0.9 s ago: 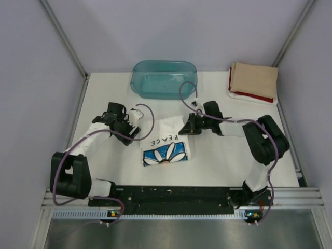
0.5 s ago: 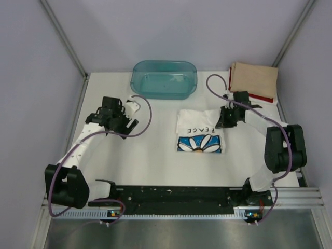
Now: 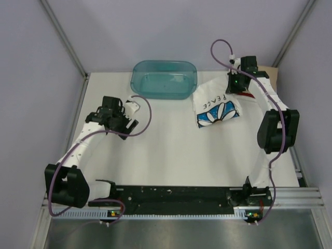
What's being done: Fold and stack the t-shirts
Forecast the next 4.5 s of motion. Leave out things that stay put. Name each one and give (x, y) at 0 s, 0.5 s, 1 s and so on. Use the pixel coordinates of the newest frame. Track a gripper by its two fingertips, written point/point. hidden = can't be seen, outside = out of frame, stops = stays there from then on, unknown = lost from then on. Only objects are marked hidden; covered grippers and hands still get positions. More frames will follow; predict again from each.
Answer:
white PEACE daisy t-shirt: (216, 102) (226, 80) (236, 72) (245, 72) (253, 73) (255, 79) stops
robot's left gripper: (117, 125)/(129, 134) (117, 126)/(129, 136) (117, 126)/(130, 137) (116, 126)/(129, 136) (115, 127)/(128, 137) (114, 127)/(126, 137) (112, 125)/(126, 135) (121, 127)/(136, 136) (122, 122)/(136, 128) (122, 121)/(137, 128)
robot's right gripper: (227, 93)/(228, 93) (233, 71)/(234, 71) (243, 62)/(243, 62) (257, 62)/(257, 62) (268, 67)/(268, 67) (273, 66)/(293, 66) (253, 71)/(274, 72) (238, 121)/(255, 125) (242, 126)/(259, 131) (242, 126)/(259, 131)

